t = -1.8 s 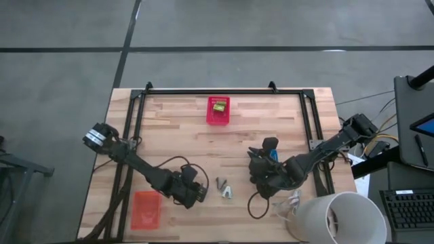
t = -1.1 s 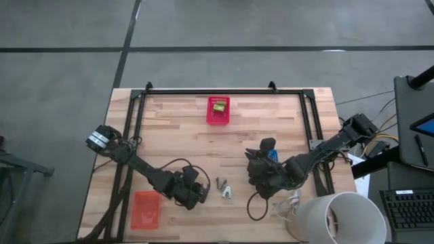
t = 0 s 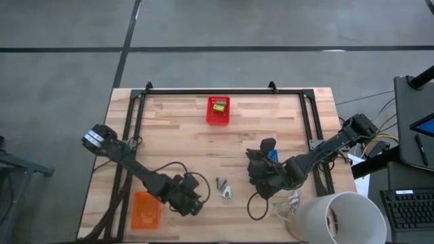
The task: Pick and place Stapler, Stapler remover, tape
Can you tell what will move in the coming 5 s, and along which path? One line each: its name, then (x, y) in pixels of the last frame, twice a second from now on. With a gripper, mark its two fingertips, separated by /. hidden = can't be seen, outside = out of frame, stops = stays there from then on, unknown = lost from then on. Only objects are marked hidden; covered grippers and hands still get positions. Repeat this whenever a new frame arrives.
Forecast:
robot's left gripper: (198, 197)/(198, 197) (183, 206)/(183, 206) (158, 194)/(158, 194) (149, 193)/(150, 193) (148, 198)/(149, 199) (148, 197)/(149, 200) (147, 200)/(148, 202) (186, 175)/(187, 176) (201, 169)/(202, 171) (211, 171)/(216, 175) (216, 178)/(221, 182)

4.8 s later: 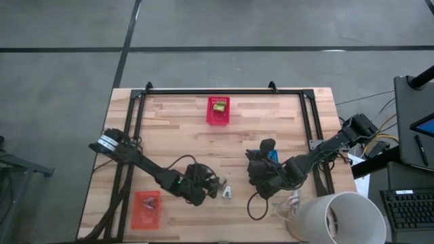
robot's left gripper: (214, 174)/(219, 179) (217, 177)/(222, 181) (216, 177)/(220, 180) (218, 178)/(219, 178) (216, 187)/(216, 187) (191, 204)/(191, 204) (155, 213)/(155, 213) (147, 202)/(147, 202) (148, 199)/(148, 200) (147, 197)/(149, 200) (179, 181)/(180, 182)

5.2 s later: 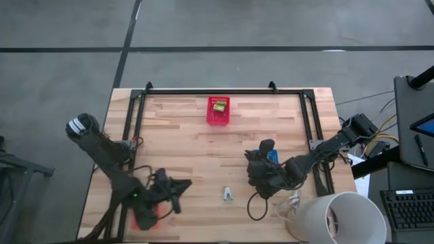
white staple remover: (228, 194) (228, 194) (228, 194) (228, 194) (227, 194) (226, 195) (194, 203) (163, 211) (157, 214) (152, 218) (151, 218)
robot's left gripper: (189, 180)/(190, 181) (214, 180)/(218, 185) (223, 188)/(229, 194) (222, 191)/(228, 197) (223, 192)/(226, 195) (224, 192)/(224, 192) (203, 196)/(204, 197) (164, 204)/(164, 204) (146, 203)/(146, 203) (149, 192)/(151, 194) (180, 167)/(180, 167)
robot's right gripper: (245, 153)/(246, 151) (245, 153)/(246, 151) (246, 153)/(246, 151) (246, 153)/(246, 151) (246, 153)/(246, 151) (246, 153)/(246, 151) (246, 153)/(246, 151) (245, 153)/(246, 151) (245, 153)/(246, 151) (245, 153)/(246, 151) (227, 168)/(227, 168)

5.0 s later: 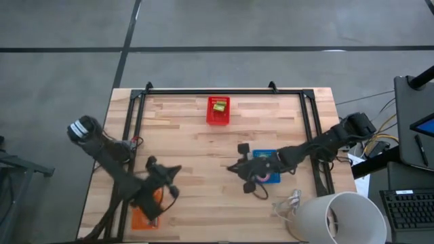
robot's left gripper: (180, 167)/(180, 167) (212, 148)/(212, 148) (190, 143)/(190, 143) (176, 142)/(176, 142) (168, 143)/(168, 143) stops
robot's right gripper: (227, 168)/(227, 168) (228, 158)/(228, 158) (247, 148)/(247, 148) (259, 143)/(259, 143) (269, 141)/(269, 141) stops

